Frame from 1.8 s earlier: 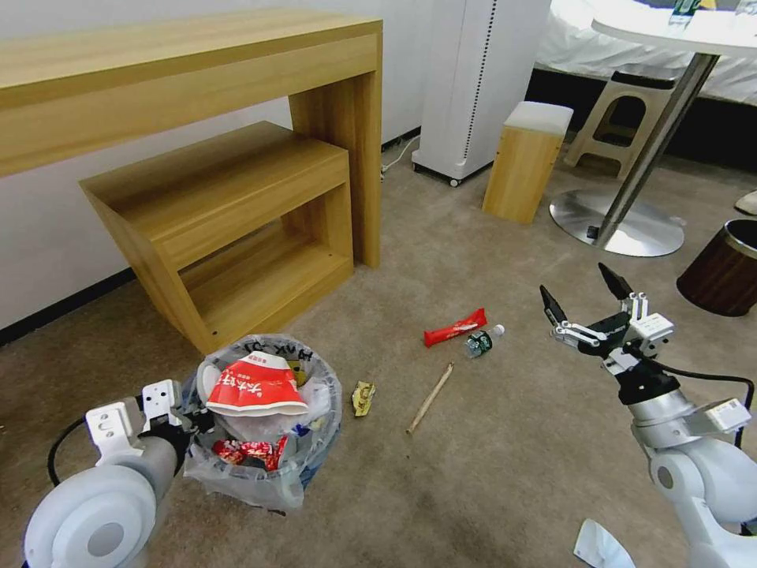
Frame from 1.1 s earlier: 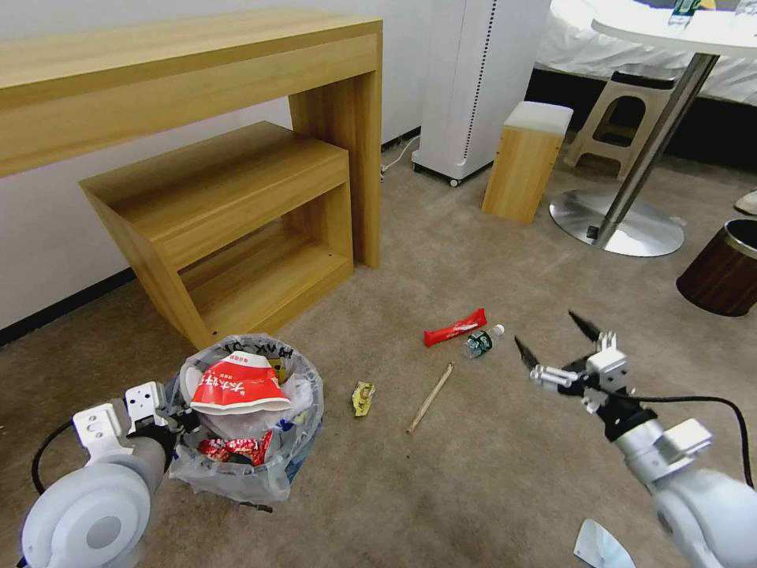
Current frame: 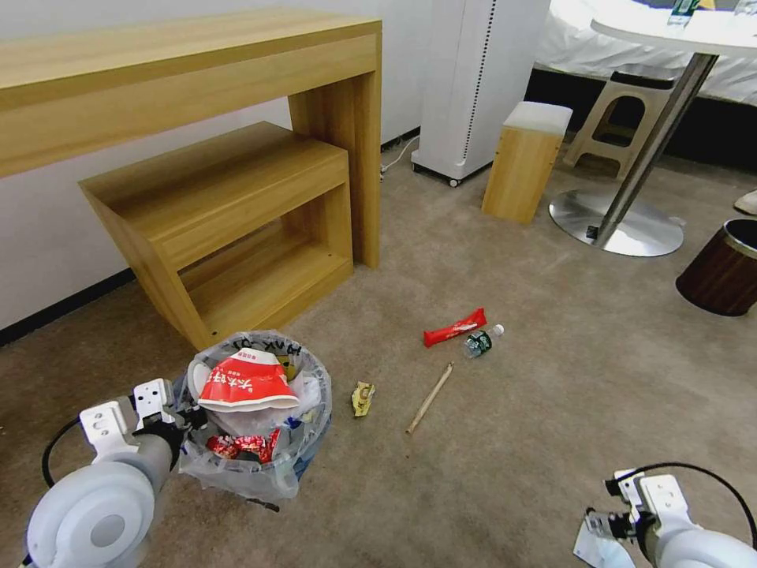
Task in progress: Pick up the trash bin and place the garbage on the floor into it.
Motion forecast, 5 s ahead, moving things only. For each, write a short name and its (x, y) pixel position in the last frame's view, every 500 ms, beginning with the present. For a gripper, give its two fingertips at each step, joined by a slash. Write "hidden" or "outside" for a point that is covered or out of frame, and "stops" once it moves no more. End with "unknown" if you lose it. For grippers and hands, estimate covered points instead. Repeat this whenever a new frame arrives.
light blue face mask: (603, 548) (603, 548) hidden hidden hidden hidden (603, 548) (601, 546) (599, 545) (589, 503) (559, 380)
robot's right gripper: (654, 506)/(590, 511) (653, 555)/(592, 561) (633, 566)/outside (618, 551)/(564, 558) (604, 543)/(568, 548) (602, 554)/(585, 556) (619, 550)/(595, 552) (624, 553)/(594, 556) (607, 551)/(603, 551) (602, 526)/(601, 526) (590, 370)/(590, 370)

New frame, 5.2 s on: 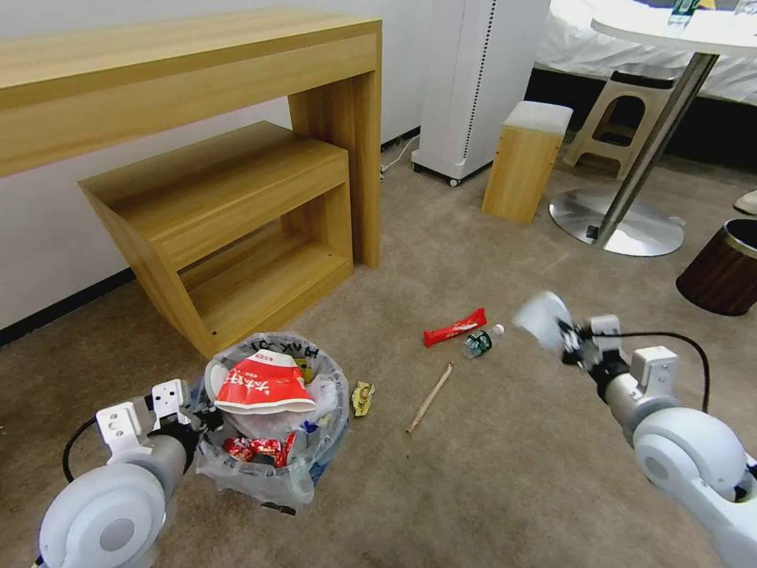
trash bin with plastic liner: (271, 420) (304, 424) (305, 426) (305, 434) (305, 436) (306, 436) (308, 436) (308, 434) (301, 433) (287, 432) (276, 433)
light blue face mask: (543, 321) (454, 290) (375, 322) (339, 370) (330, 377) (338, 361) (334, 375) (332, 377) (327, 374) (314, 380) (303, 386)
robot's left gripper: (218, 401)/(219, 401) (250, 401)/(250, 401) (252, 403)/(252, 403) (255, 415)/(255, 415) (254, 413)/(254, 413) (254, 413)/(254, 412) (253, 412)/(253, 412) (257, 410)/(257, 410) (252, 409)/(252, 409) (234, 410)/(234, 410) (223, 413)/(223, 413)
robot's right gripper: (555, 317)/(555, 317) (457, 292)/(457, 292) (377, 324)/(377, 324) (342, 332)/(342, 333) (333, 385)/(333, 385) (341, 359)/(341, 359) (336, 382)/(336, 382) (340, 357)/(337, 374) (375, 302)/(364, 340) (451, 286)/(423, 319) (553, 283)/(506, 302)

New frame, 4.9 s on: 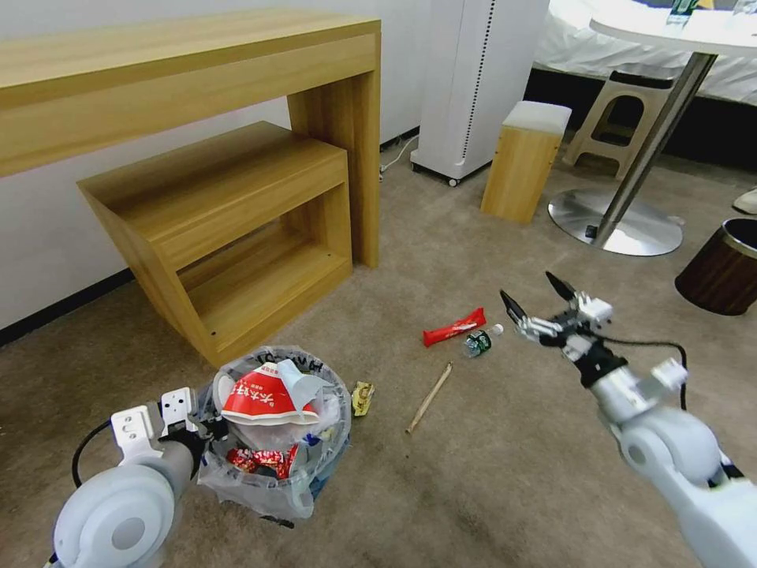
trash bin with plastic liner: (276, 431) (279, 441) (255, 443) (249, 440) (247, 438) (248, 437) stops
light blue face mask: (303, 385) (305, 392) (283, 390) (278, 388) (278, 386) stops
wooden stick: (429, 399) (429, 399) (429, 399) (434, 434) (435, 447) stops
robot's left gripper: (221, 412)/(222, 412) (225, 422)/(225, 422) (199, 424)/(199, 424) (189, 426)/(189, 426) (190, 423)/(190, 423) (191, 419)/(191, 419) (194, 417)/(194, 417) stops
robot's right gripper: (547, 273)/(502, 293) (555, 296)/(507, 315) (546, 298)/(500, 317) (539, 297)/(494, 317) (518, 326)/(475, 341) (491, 393)/(447, 389) (473, 446)/(430, 428) (455, 461)/(412, 447) (451, 467)/(409, 453) (447, 461)/(407, 447) (443, 457)/(405, 444)

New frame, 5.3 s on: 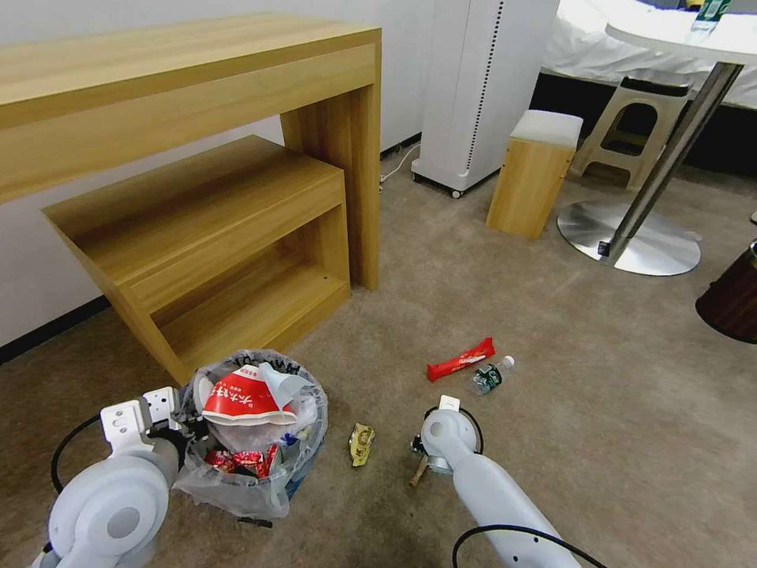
trash bin with plastic liner: (252, 434) (252, 434) (252, 434) (253, 434) (261, 436) (270, 438) stops
light blue face mask: (283, 383) (283, 383) (283, 383) (284, 383) (292, 386) (300, 390) stops
robot's left gripper: (196, 415)/(197, 415) (196, 416)/(196, 416) (196, 416)/(197, 415) (197, 416)/(198, 416) (204, 415)/(204, 415) (222, 418)/(222, 417) (220, 418)/(220, 418) stops
robot's right gripper: (441, 455)/(416, 447) (438, 454)/(424, 449) (437, 452)/(428, 449) (441, 452)/(436, 450) (450, 401)/(444, 400) (429, 316)/(429, 316) (448, 388)/(440, 387) (465, 451)/(434, 442) (481, 455)/(440, 446) (462, 448)/(432, 444) (455, 449)/(441, 447)

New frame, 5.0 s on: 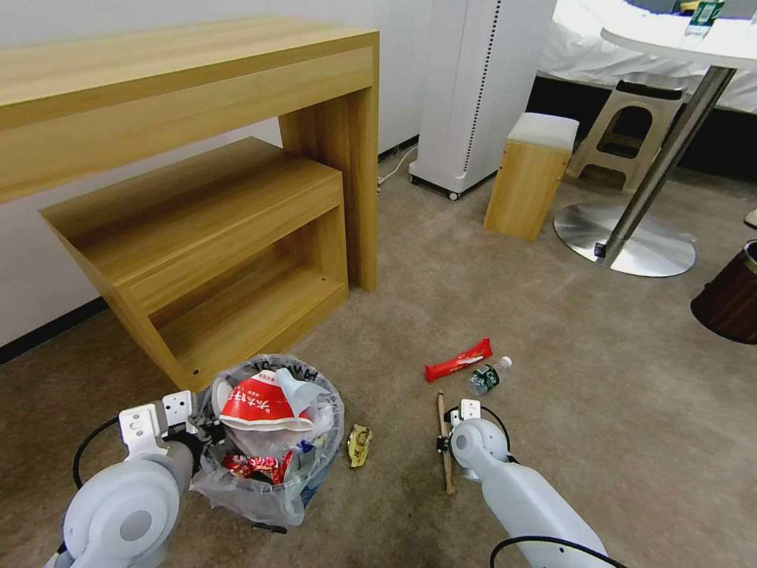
light blue face mask: (298, 393) (299, 393) (302, 394) (304, 398) (290, 400) (284, 405) (284, 418) (284, 425) (285, 423) stops
wooden stick: (445, 443) (441, 393) (424, 346) (360, 319) (317, 347) (281, 375) (278, 400) (286, 408) (288, 405) (295, 399) (326, 411)
robot's right gripper: (455, 449)/(441, 447) (447, 441)/(446, 441) (423, 325)/(422, 325) (344, 336)/(344, 336) (304, 377)/(304, 377) (280, 399)/(280, 399) (274, 417)/(274, 417) (291, 419)/(291, 420) (291, 418)/(291, 421) (301, 396)/(301, 426) (345, 345)/(343, 396)

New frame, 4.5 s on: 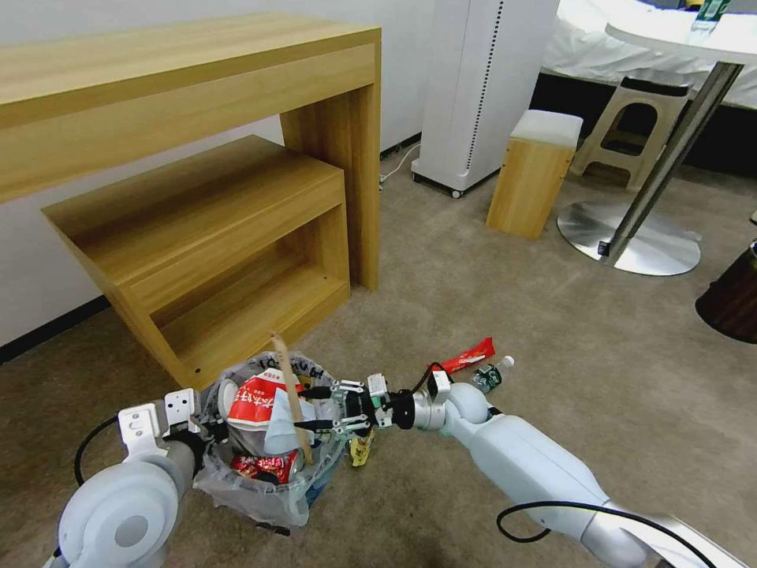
trash bin with plastic liner: (270, 439) (272, 439) (270, 437) (265, 434) (260, 431) (254, 426) (249, 422) stops
light blue face mask: (287, 422) (291, 423) (289, 422) (285, 420) (281, 417) (276, 413) (271, 409) stops
wooden stick: (295, 399) (326, 411) (334, 416) (328, 412) (323, 408) (318, 405) (313, 401) stops
robot's left gripper: (221, 416)/(221, 416) (220, 414)/(220, 414) (218, 414)/(219, 414) (208, 415)/(208, 415) (209, 413)/(210, 413) (197, 405)/(197, 405) stops
robot's right gripper: (301, 396)/(301, 426) (345, 345)/(343, 396) (340, 350)/(340, 404) (462, 269)/(425, 296) (544, 333)/(500, 331) (498, 404)/(455, 400) (418, 434)/(378, 432) (406, 429)/(367, 428) (404, 430)/(365, 428) (406, 428)/(367, 428) (400, 433)/(361, 434)

